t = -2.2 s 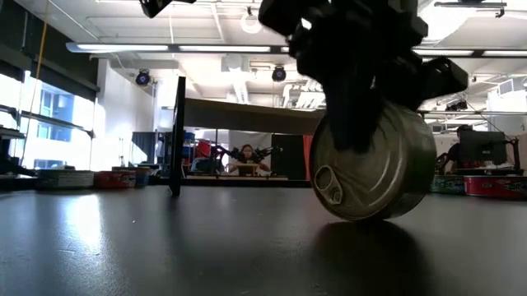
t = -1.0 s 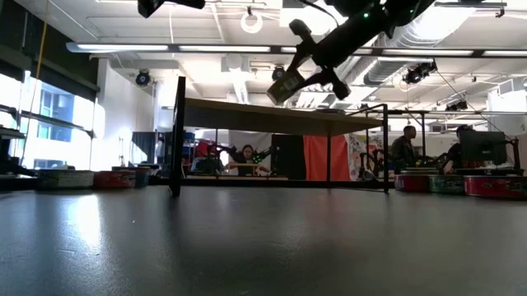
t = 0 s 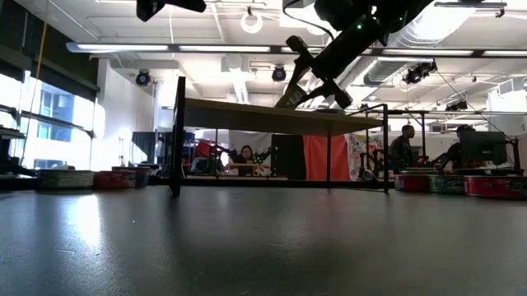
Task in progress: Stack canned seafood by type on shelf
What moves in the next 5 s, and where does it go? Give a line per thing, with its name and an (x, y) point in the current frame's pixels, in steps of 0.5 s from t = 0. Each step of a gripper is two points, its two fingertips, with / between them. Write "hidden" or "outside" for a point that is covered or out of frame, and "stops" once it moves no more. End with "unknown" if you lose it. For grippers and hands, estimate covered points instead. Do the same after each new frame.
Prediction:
right gripper: (286, 90)/(297, 104) (285, 93)/(300, 108) (284, 93)/(302, 110) (292, 90)/(310, 108) (300, 76)/(318, 94) (303, 67)/(316, 81) (304, 93)/(309, 96) (303, 103)/(307, 105) (301, 109)/(305, 110) (300, 95)/(304, 97) (326, 52)/(330, 55)

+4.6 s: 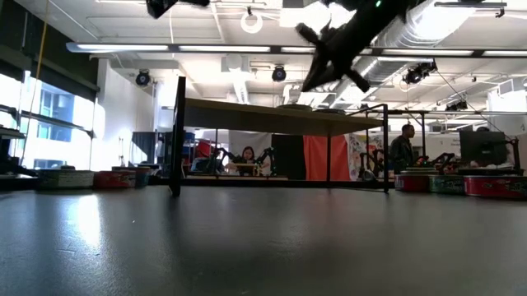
red tuna can with blue logo: hidden hidden hidden hidden (191, 197) (272, 192) (292, 191) (292, 191) (288, 186) (281, 180) (272, 173)
left gripper: (205, 6)/(209, 2) outside outside outside (207, 171)/(217, 168) (245, 142)/(253, 138) (219, 173)/(226, 170) (224, 167)/(230, 164) (231, 166)/(238, 163) (236, 171)/(243, 167) (236, 176)/(244, 172)
right gripper: (301, 90)/(304, 92) (333, 43)/(337, 45) (381, 56)/(386, 58) (420, 92)/(427, 95) (428, 73)/(433, 76) (400, 37)/(405, 41) (344, 80)/(350, 84) (339, 148)/(346, 153) (331, 159)/(337, 164) (319, 156)/(325, 161) (306, 148)/(311, 153)

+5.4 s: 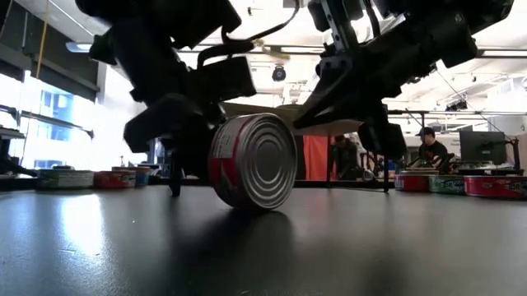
red tuna can with blue logo: (253, 162) (255, 162) (261, 163) (254, 163) (240, 135) (219, 38) (255, 92) (260, 100) (259, 103) stops
left gripper: (219, 183)/(226, 178) (200, 152)/(206, 149) (161, 27)/(166, 23) outside outside outside outside outside outside outside outside
right gripper: (292, 124)/(296, 128) (264, 31)/(268, 36) (259, 76)/(266, 80) (248, 121)/(264, 129) (232, 130)/(253, 139) (216, 34)/(225, 37) (252, 85)/(255, 89) (258, 92)/(260, 101) (258, 94)/(260, 104) (261, 87)/(264, 97) (253, 69)/(256, 74)

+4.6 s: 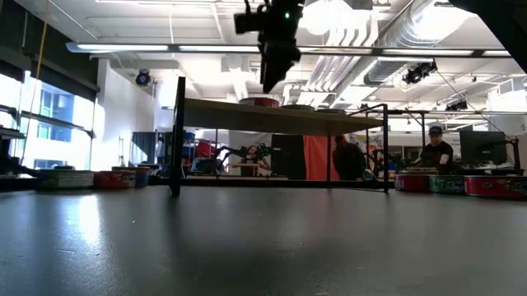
red solid white tuna can: (497, 186) (497, 186) (497, 186) (497, 186) (497, 186) (495, 186) (477, 187) (402, 189) (326, 192) stops
left gripper: outside outside outside outside outside outside outside outside (207, 7)/(213, 3) (271, 83)/(277, 76) (279, 148)/(286, 142)
right gripper: (262, 83)/(266, 93) (250, 66)/(254, 70) (385, 113)/(411, 90) (427, 137)/(445, 125) (468, 160)/(478, 159) (481, 172)/(489, 175) (461, 167)/(468, 169) (377, 121)/(384, 124) (294, 75)/(300, 80) (435, 148)/(444, 152) (405, 142)/(414, 146)

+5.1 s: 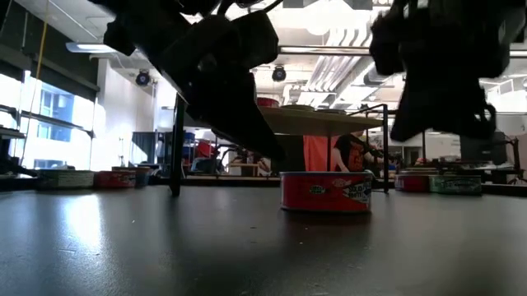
red solid white tuna can: (326, 192) (326, 192) (325, 192) (344, 177) (364, 163) (356, 163) (335, 164) (322, 164) (318, 164) (323, 162) (306, 113)
left gripper: (278, 161)/(285, 155) (273, 181)/(280, 174) (268, 200)/(274, 193) (302, 161)/(308, 154) (339, 117)/(344, 109) (305, 107)/(311, 100) (243, 97)/(249, 92) outside outside outside outside
right gripper: (390, 136)/(399, 141) (370, 152)/(379, 156) (351, 168)/(359, 171) (356, 164)/(364, 168) (367, 154)/(376, 158) (365, 103)/(372, 107) (356, 27)/(361, 30) (336, 84)/(352, 86) (303, 121)/(335, 123) (300, 159)/(338, 152) (293, 105)/(315, 102)

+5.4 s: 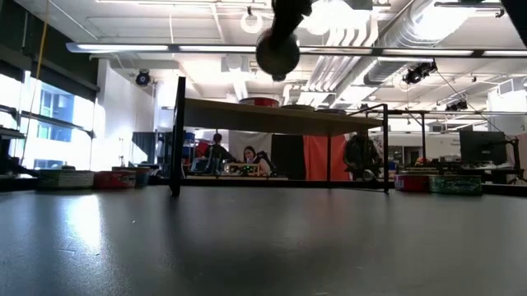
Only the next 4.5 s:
red solid white tuna can: (278, 53) (259, 80) (253, 86) (255, 86) (255, 86) (256, 86) (257, 89) stops
right gripper: (273, 48)/(282, 47) (255, 81)/(260, 70) (251, 88)/(255, 75) (252, 89)/(256, 76) (253, 88)/(256, 76) (254, 91)/(256, 76) (259, 95)/(256, 78) (261, 87)/(256, 73) (273, 60)/(273, 51) (335, 99)/(356, 77)

